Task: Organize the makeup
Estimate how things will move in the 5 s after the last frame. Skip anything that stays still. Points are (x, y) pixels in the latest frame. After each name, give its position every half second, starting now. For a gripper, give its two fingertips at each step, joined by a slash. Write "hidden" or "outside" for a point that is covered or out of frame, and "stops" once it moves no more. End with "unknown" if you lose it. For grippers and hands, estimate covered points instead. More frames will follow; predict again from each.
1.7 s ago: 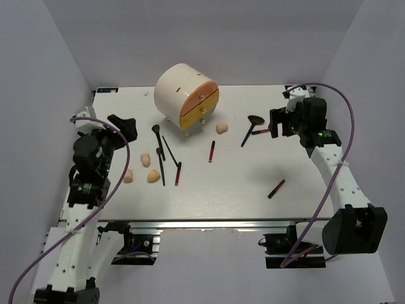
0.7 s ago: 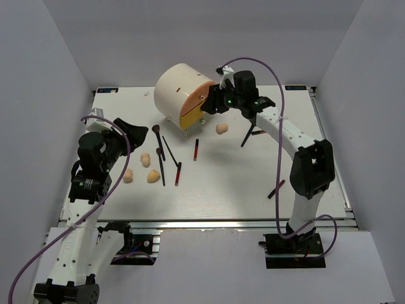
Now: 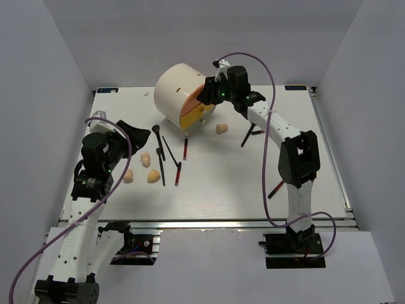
orange drawer: (198, 96) (201, 99) (204, 103) (207, 105) stops
beige gourd-shaped sponge: (146, 160) (146, 160) (146, 160) hidden hidden hidden hidden (170, 120) (193, 101) (208, 102) (213, 110)
red lip gloss with black cap: (185, 149) (180, 149) (175, 149) stops
robot's left gripper: (138, 138)/(149, 131) (139, 142)/(150, 134) (148, 151)/(160, 143) (146, 159)/(158, 153) (135, 164)/(145, 161) (140, 161)/(148, 159) (148, 159)/(149, 159) (159, 135)/(159, 135) (197, 93)/(197, 93) (203, 97)/(213, 99) (192, 88)/(206, 89)
robot's right gripper: (197, 98)/(203, 97) (200, 98)/(203, 97) (213, 111)/(216, 110) (215, 116)/(222, 113) (227, 127)/(237, 122) (233, 138)/(243, 131) (237, 138)/(249, 130) (244, 137)/(245, 137) (242, 141)/(247, 137) (238, 137)/(246, 134) (231, 120)/(238, 123)

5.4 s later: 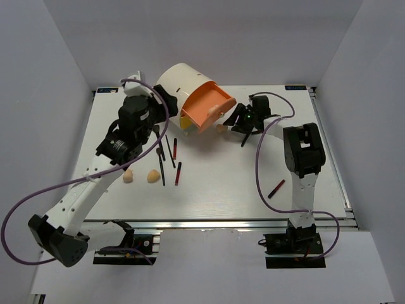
beige gourd-shaped sponge: (221, 128) (221, 128) (227, 130) (234, 132) (230, 117) (211, 105) (205, 103) (204, 105) stops
beige gourd-shaped sponge: (128, 176) (128, 176) (128, 176) (128, 176) (128, 176) (128, 176) (128, 176) (128, 176) (129, 170) (134, 149) (163, 112)
robot's left gripper: (157, 103)/(175, 97) (148, 122)/(164, 114) (140, 144)/(155, 133) (131, 156)/(143, 141) (130, 163)/(143, 147) (127, 168)/(141, 153) (125, 180)/(139, 165) (122, 183)/(133, 172) (128, 177)/(128, 177) (134, 153)/(134, 153) (165, 113)/(165, 113)
robot's right gripper: (224, 124)/(231, 129) (222, 123)/(228, 128) (225, 126)/(225, 127) (238, 135)/(238, 135) (228, 101)/(229, 101) (205, 95)/(207, 93) (204, 99)/(212, 91) (212, 108)/(214, 101) (215, 123)/(217, 117) (216, 122)/(220, 113) (217, 122)/(221, 114)

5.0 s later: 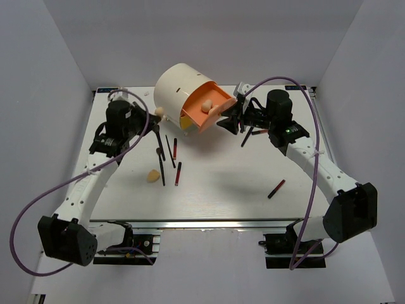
beige gourd-shaped sponge: (159, 114) (195, 95) (210, 93) (214, 96) (214, 96) (213, 96) (213, 96) (213, 96) (213, 96) (213, 96) hidden
tan teardrop sponge: (153, 176) (153, 176) (153, 176) (153, 176) (153, 176) (153, 176) (153, 176) (153, 176) (153, 171) (167, 132) (198, 98)
robot's left gripper: (160, 118)/(160, 118) (194, 98)/(194, 98) (208, 96)/(208, 96) (207, 96)/(213, 95) (208, 92)/(208, 92) (137, 110)/(150, 102) (118, 134)/(133, 124) (116, 139)/(131, 130) (118, 142)/(133, 131) (123, 144)/(135, 133) (152, 135)/(167, 126)
robot's right gripper: (216, 122)/(220, 114) (223, 122)/(227, 115) (225, 125)/(230, 117) (226, 127)/(232, 117) (222, 135)/(226, 123) (179, 182)/(176, 168) (153, 176)/(154, 165) (153, 177)/(155, 169) (153, 175)/(153, 175) (163, 143)/(163, 143) (204, 103)/(204, 103)

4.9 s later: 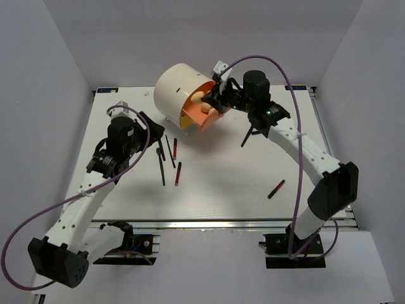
orange drawer: (209, 106) (209, 106) (209, 106) (209, 106) (209, 106) (208, 105) (204, 101) (200, 96) stops
tan teardrop sponge: (198, 98) (197, 99) (194, 99) (195, 105) (195, 111) (195, 113) hidden hidden hidden hidden hidden
robot's left gripper: (149, 136)/(162, 127) (155, 131)/(170, 123) (155, 126)/(171, 118) (158, 85)/(158, 85) (147, 73)/(156, 67) (157, 78)/(165, 72) (158, 79)/(167, 73) (159, 79)/(167, 73) (158, 79)/(167, 72) (157, 80)/(166, 72) (157, 84)/(165, 76)
robot's right gripper: (201, 99)/(201, 99) (200, 100)/(201, 99) (200, 97)/(201, 95) (225, 98)/(225, 98) (236, 132)/(236, 132) (228, 118)/(228, 118) (214, 106)/(214, 106) (205, 99)/(205, 99) (209, 109)/(210, 108) (206, 114)/(214, 107) (201, 114)/(209, 112)

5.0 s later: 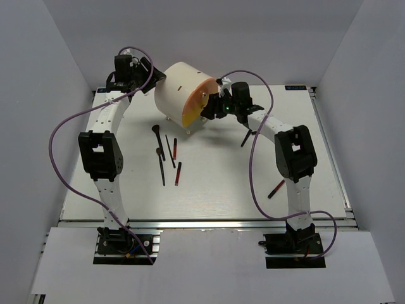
yellow drawer: (200, 108) (200, 106) (203, 108) (207, 111) stops
black small-headed makeup brush: (161, 167) (161, 167) (161, 167) (161, 167) (161, 167) (161, 167) (161, 167) (161, 167) (161, 168) (159, 169) (178, 141)
robot's left gripper: (157, 84)/(165, 76) (157, 84)/(165, 76) (157, 84)/(165, 76) (155, 84)/(163, 76) (150, 84)/(159, 75) (142, 103)/(144, 101) (160, 152)/(170, 149) (157, 167)/(167, 165) (160, 167)/(163, 166) (157, 173)/(158, 172) (174, 145)/(176, 145)
robot's right gripper: (201, 114)/(209, 111) (201, 107)/(204, 106) (207, 109)/(210, 109) (218, 118)/(221, 117) (216, 122)/(227, 117) (241, 133)/(247, 129) (249, 139)/(253, 136) (252, 141)/(256, 138) stops

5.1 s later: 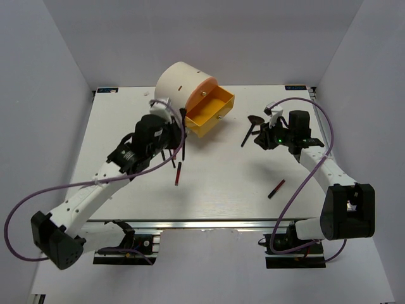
black small-headed makeup brush: (184, 134) (209, 103) (214, 108) (211, 115) stops
black fan brush: (251, 130) (251, 130) (251, 130) (251, 130) (251, 130) (250, 130) (243, 129) (243, 120) (235, 106) (215, 101) (211, 98)
robot's left gripper: (184, 133)/(185, 133) (211, 101)/(212, 102) (207, 97)/(214, 103) (207, 93)/(212, 96) (156, 123)/(172, 121) (155, 135)/(169, 131) (155, 135)/(169, 131) (154, 143)/(168, 138) (152, 147)/(165, 141) stops
robot's right gripper: (255, 140)/(259, 137) (256, 134)/(264, 132) (253, 133)/(261, 133) (247, 122)/(253, 124) (245, 130)/(252, 132) (244, 136)/(251, 137) (241, 137)/(243, 137) (240, 131)/(241, 132) (250, 111)/(252, 112) (214, 111)/(216, 112) (208, 107)/(209, 108)

